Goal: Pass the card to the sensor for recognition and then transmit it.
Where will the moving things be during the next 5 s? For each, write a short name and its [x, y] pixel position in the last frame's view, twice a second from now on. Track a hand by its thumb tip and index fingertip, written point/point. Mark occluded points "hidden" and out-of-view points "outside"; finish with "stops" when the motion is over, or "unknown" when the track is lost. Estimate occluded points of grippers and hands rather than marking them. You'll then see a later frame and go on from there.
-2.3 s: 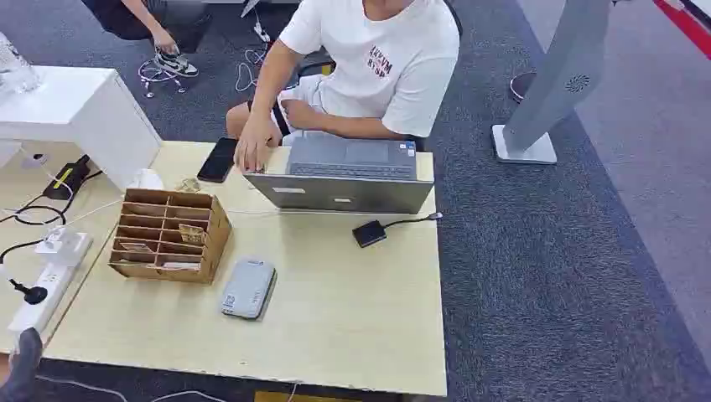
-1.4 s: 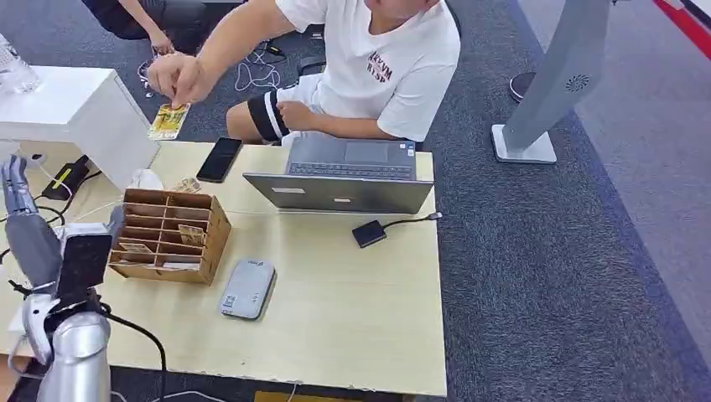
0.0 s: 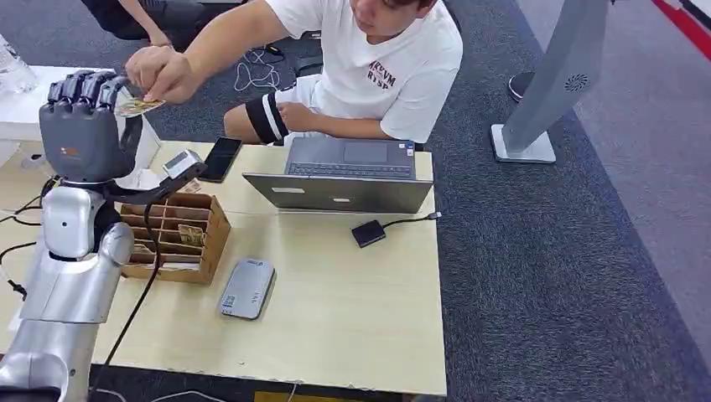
yellow printed card: [138, 108] [134, 107] [169, 166] [203, 225] [227, 260] [231, 267] [235, 274] [238, 277] [236, 274] [224, 248] [185, 137]
left robot hand: [134, 111]/[121, 81] [132, 110]/[124, 100] [171, 168]/[166, 158] [210, 226]/[208, 216] [226, 262]/[224, 251] [232, 268]/[232, 257] [238, 275]/[239, 264] [241, 278]/[243, 267] [238, 276]/[241, 265] [227, 251]/[229, 239] [186, 141]/[186, 128]
human hand (seated person's reaching hand) on the left: [149, 99]/[140, 93] [202, 102]/[187, 99] [244, 104]/[232, 103] [286, 105]/[278, 107] [294, 105]/[288, 109] [294, 107]/[287, 111] [294, 109]/[287, 113] [293, 109]/[286, 114] [288, 111]/[280, 115] [273, 114]/[263, 115] [243, 101]/[225, 94]
human hand (seated person's resting hand) on the right: [279, 105]/[280, 117] [279, 107]/[280, 118] [281, 110]/[281, 121] [284, 113]/[282, 125] [283, 114]/[281, 126] [287, 112]/[284, 123] [291, 110]/[288, 120] stops

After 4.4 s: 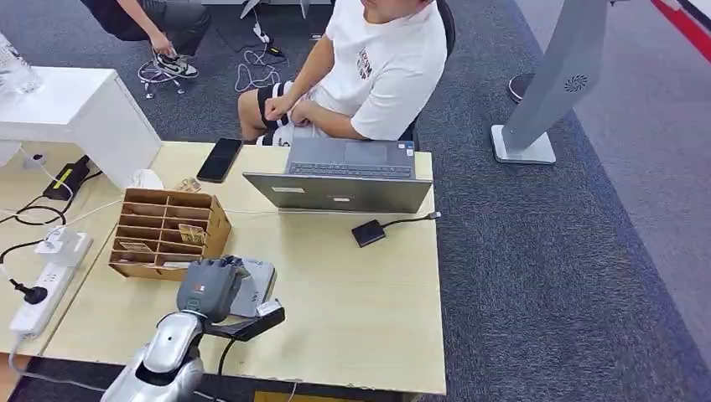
yellow printed card: [232, 270] [192, 159] [175, 114] [221, 135] [251, 162] [250, 171] stops
left robot hand: [235, 273]/[238, 261] [194, 163]/[195, 150] [174, 118]/[173, 105] [179, 132]/[175, 86] [201, 175]/[197, 108] [213, 224]/[210, 158] [213, 262]/[211, 197] [204, 276]/[199, 210] [183, 271]/[174, 208] [183, 275]/[174, 211] [182, 279]/[174, 215]
human hand (seated person's reaching hand) on the left: [279, 117]/[270, 119] [249, 104]/[233, 98] [202, 107]/[192, 99] [223, 135]/[214, 132] [266, 134]/[256, 136] [282, 118]/[275, 121] [293, 111]/[286, 114] stops

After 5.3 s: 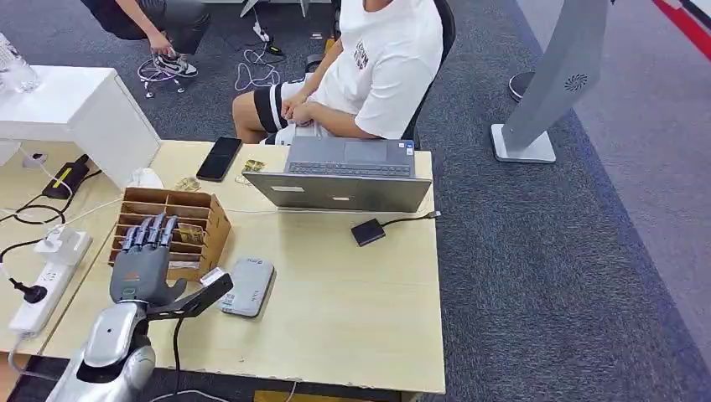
tan printed card: hidden hidden hidden [168, 264] [168, 264] [169, 254] [164, 211] [149, 135] [143, 122] [220, 147] [241, 161]
left robot hand: [182, 281]/[174, 217] [178, 283]/[170, 218] [172, 284]/[163, 221] [166, 272]/[163, 245] [164, 267]/[164, 253] [168, 258]/[167, 243] [166, 216]/[165, 202] [143, 139]/[139, 122] [138, 124]/[133, 107] [146, 147]/[129, 89] [79, 237]/[67, 197]
human hand (seated person's reaching hand) on the left: [291, 113]/[284, 118] [291, 113]/[284, 118] [291, 113]/[284, 118] [290, 114]/[284, 119] [290, 114]/[283, 119] [289, 112]/[282, 116] [270, 106]/[256, 105] [192, 117]/[151, 105] [161, 127]/[139, 113] [233, 144]/[211, 149] [257, 143]/[241, 149]

